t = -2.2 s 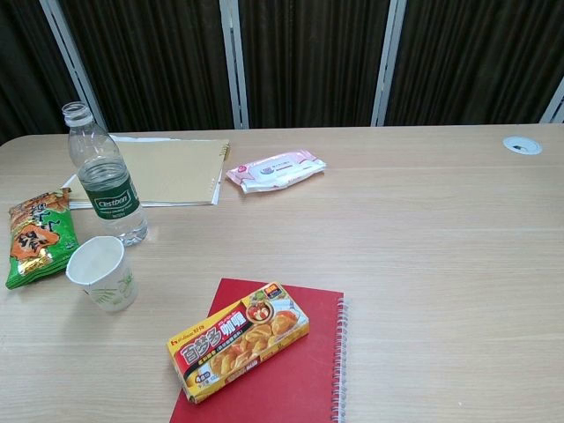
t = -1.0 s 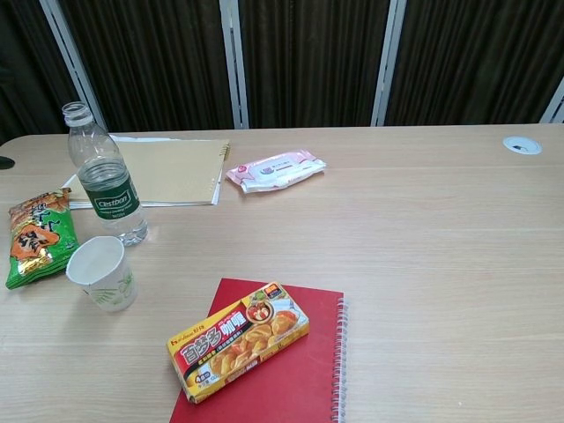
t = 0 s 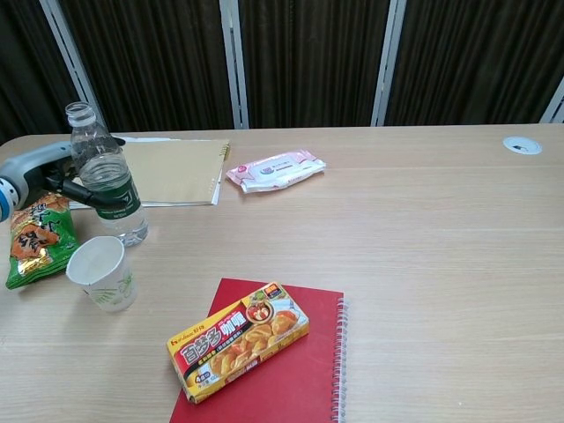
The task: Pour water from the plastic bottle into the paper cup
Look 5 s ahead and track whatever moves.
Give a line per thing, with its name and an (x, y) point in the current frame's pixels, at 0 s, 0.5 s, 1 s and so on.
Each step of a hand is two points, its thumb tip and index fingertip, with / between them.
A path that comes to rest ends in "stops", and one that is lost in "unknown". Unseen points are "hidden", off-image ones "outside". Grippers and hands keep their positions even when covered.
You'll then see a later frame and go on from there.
clear plastic water bottle: (108, 180) (114, 180) (117, 174) (113, 143) (72, 111) (20, 164) (15, 192) (19, 201) (22, 201) (23, 198) (19, 194)
black five-fingered robot hand: (125, 204)/(116, 141) (145, 204)/(137, 154) (150, 192)/(147, 160) (143, 157)/(140, 139) (104, 133)/(107, 109) (40, 196)/(36, 145) (29, 224)/(33, 168) (32, 230)/(49, 180) (33, 228)/(58, 182) (31, 224)/(59, 179) (24, 219)/(56, 174)

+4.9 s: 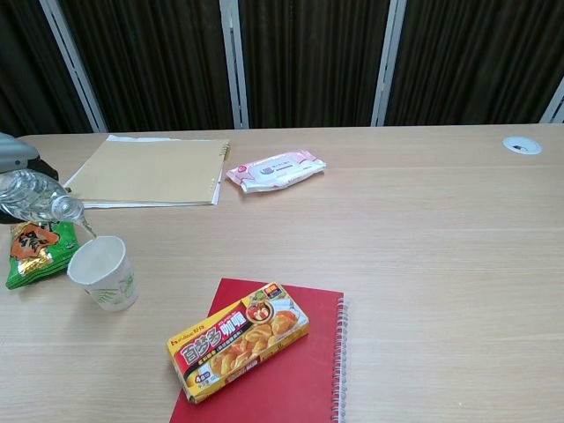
clear plastic water bottle: (19, 194) (19, 192) (21, 191) (18, 186) (52, 146) (143, 115) (215, 166) (224, 192) (227, 208) (222, 211) (216, 211)
black five-fingered robot hand: (25, 219)/(56, 174) (22, 217)/(56, 172) (26, 216)/(59, 170) (34, 214)/(57, 166) (80, 175)/(90, 148) (177, 139)/(177, 118) (248, 186)/(246, 167) (258, 215)/(253, 193) (265, 235)/(261, 203) (253, 227)/(256, 169) (193, 192)/(203, 119)

